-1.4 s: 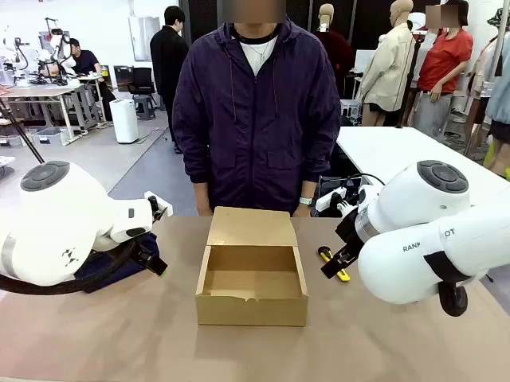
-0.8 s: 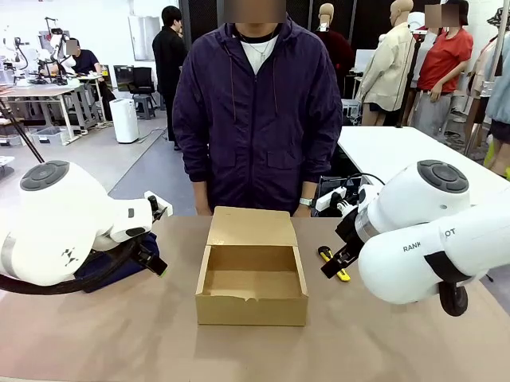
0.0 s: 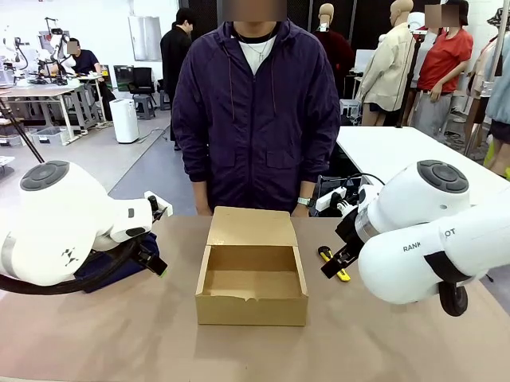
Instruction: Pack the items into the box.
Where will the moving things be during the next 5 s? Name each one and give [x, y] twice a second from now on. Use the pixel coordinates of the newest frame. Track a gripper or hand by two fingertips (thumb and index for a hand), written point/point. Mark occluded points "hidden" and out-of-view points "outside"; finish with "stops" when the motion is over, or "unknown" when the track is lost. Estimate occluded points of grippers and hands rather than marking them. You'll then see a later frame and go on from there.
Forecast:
hand on the left: [213, 220]/[207, 229] [213, 220]/[208, 229] [213, 220]/[208, 229] [214, 219]/[208, 228] [214, 219]/[209, 228] [213, 218]/[208, 227] [205, 218]/[200, 227] [198, 219]/[193, 228] [200, 219]/[195, 228] [211, 219]/[206, 228] [205, 218]/[200, 228]
hand on the right: [290, 222]/[294, 231] [290, 221]/[294, 230] [291, 221]/[295, 229] [292, 219]/[297, 228] [328, 215]/[338, 223] [365, 226]/[387, 237] [370, 232]/[399, 246] [362, 228]/[389, 241] [338, 217]/[351, 226] [304, 220]/[309, 228] [290, 219]/[296, 228]
robot's left gripper: [163, 273]/[138, 256] [167, 277]/[141, 261] [168, 220]/[150, 233] outside outside outside stops
robot's right gripper: [351, 255]/[326, 274] [347, 264]/[321, 280] [358, 227]/[336, 215] [486, 200]/[475, 167] outside outside outside [482, 218]/[453, 194] [452, 223]/[415, 222] [453, 231]/[416, 233] [440, 260]/[406, 264]

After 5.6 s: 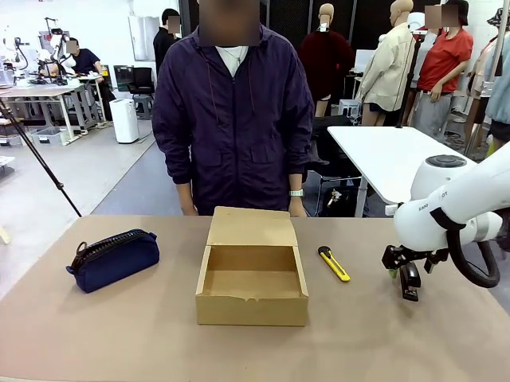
black stapler: [410, 280] [411, 281] [411, 281] [411, 281] [409, 280] [413, 265] [429, 216] [416, 216] [354, 191] [278, 192] [266, 233]
hand on the left: [198, 219]/[193, 228] [202, 221]/[197, 230] [214, 219]/[210, 228] [226, 220]/[221, 229] [218, 220]/[213, 229] [212, 220]/[207, 230] stops
hand on the right: [289, 218]/[296, 228] [292, 217]/[299, 227] [301, 220]/[305, 230] [315, 223]/[319, 232] [306, 223]/[310, 232] [301, 223]/[305, 232] [298, 223]/[302, 232] stops
robot's right gripper: [426, 271]/[394, 274] [443, 284]/[405, 277] [430, 284]/[393, 271] [422, 286]/[393, 278] [413, 284]/[400, 281] [413, 273]/[400, 270] [431, 215]/[417, 214] [428, 222]/[414, 221] [350, 187]/[339, 189] [272, 193]/[266, 198] [268, 237]/[265, 245]

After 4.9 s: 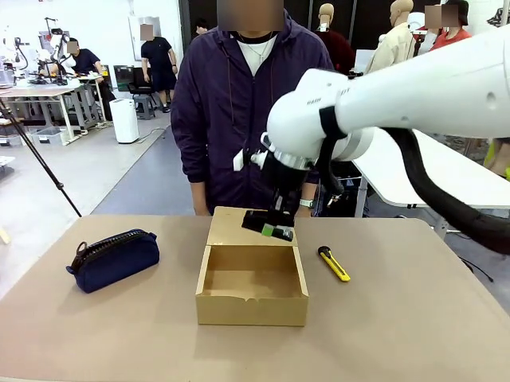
black stapler: [268, 225] [259, 266] [248, 287] stops
hand on the left: [210, 220]/[204, 230] [210, 220]/[204, 230] [210, 220]/[204, 230] [210, 220]/[205, 229] [210, 219]/[205, 228] [211, 219]/[206, 228] [212, 219]/[207, 228] [212, 219]/[207, 228] [209, 217]/[202, 227] [193, 209]/[174, 221] [176, 200]/[147, 215]
hand on the right: [294, 223]/[298, 232] [294, 223]/[298, 232] outside outside outside outside [295, 223]/[299, 232] [295, 223]/[299, 232] [296, 224]/[300, 232] [300, 223]/[304, 232] [304, 223]/[308, 232]
robot's right gripper: [269, 229]/[266, 236] [260, 267]/[257, 276] [248, 290]/[246, 300] [252, 286]/[249, 301] [255, 273]/[248, 298] [275, 233]/[264, 252] [356, 188]/[334, 180] [443, 224]/[432, 191] [459, 231]/[456, 194] [457, 237]/[453, 199] [458, 236]/[454, 199]

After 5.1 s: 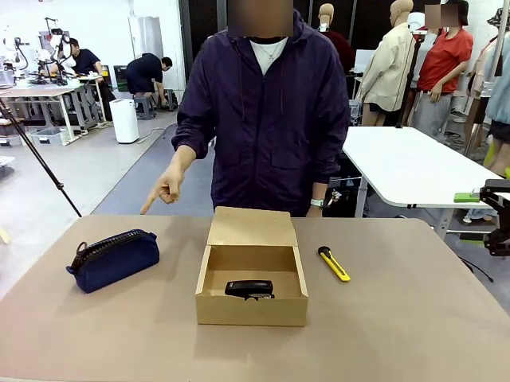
hand on the left: [173, 198]/[142, 213] [167, 202]/[137, 218] [166, 202]/[135, 220] [183, 206]/[161, 221] [200, 211]/[186, 223] [217, 215]/[212, 224] stops
hand on the right: [305, 223]/[309, 232] [291, 220]/[296, 229] [289, 220]/[293, 230] [292, 221]/[296, 230] [294, 221]/[298, 230] [296, 221]/[300, 230] stops
robot's left gripper: outside outside outside [50, 231]/[9, 248] [90, 240]/[49, 245] [88, 245]/[47, 252] [125, 241]/[92, 242] [130, 239]/[98, 236] [133, 231]/[109, 223] [132, 239]/[118, 222] [132, 239]/[117, 222]

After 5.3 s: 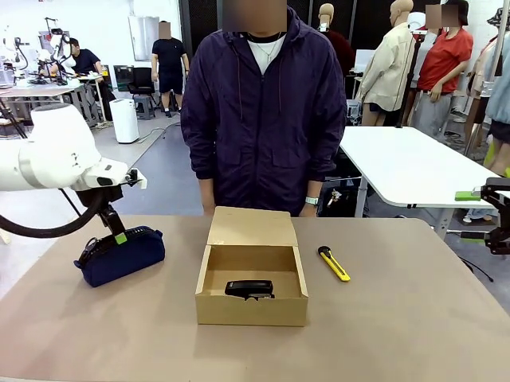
navy blue pencil case: [121, 256] [121, 256] [121, 257] [121, 258] [121, 258] [110, 235] [99, 211] [91, 196] [135, 187] [214, 205] [249, 232]
robot's left gripper: [122, 241]/[110, 225] [126, 240]/[120, 225] [127, 258]/[121, 244] [128, 270]/[124, 259] [127, 268]/[125, 263] [121, 256]/[121, 255] [100, 200]/[100, 200] [95, 198]/[94, 198] [125, 196]/[125, 195] [230, 216]/[231, 215] [249, 242]/[249, 241]

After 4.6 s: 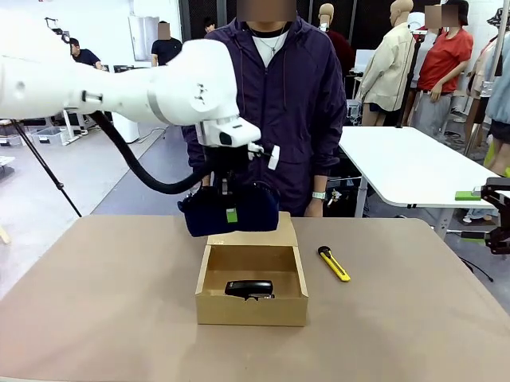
navy blue pencil case: [230, 209] [254, 238] [255, 255] [256, 262] [259, 276] [261, 280] [257, 279] [253, 279] [253, 284] stops
robot's left gripper: [235, 220]/[235, 219] [256, 247]/[257, 246] [259, 263]/[259, 261] [258, 268]/[258, 267] [262, 287]/[263, 286] [265, 297]/[266, 291] [261, 294]/[263, 280] [248, 267]/[249, 251] [236, 229]/[234, 215] [170, 221]/[163, 233] [108, 227]/[107, 255]

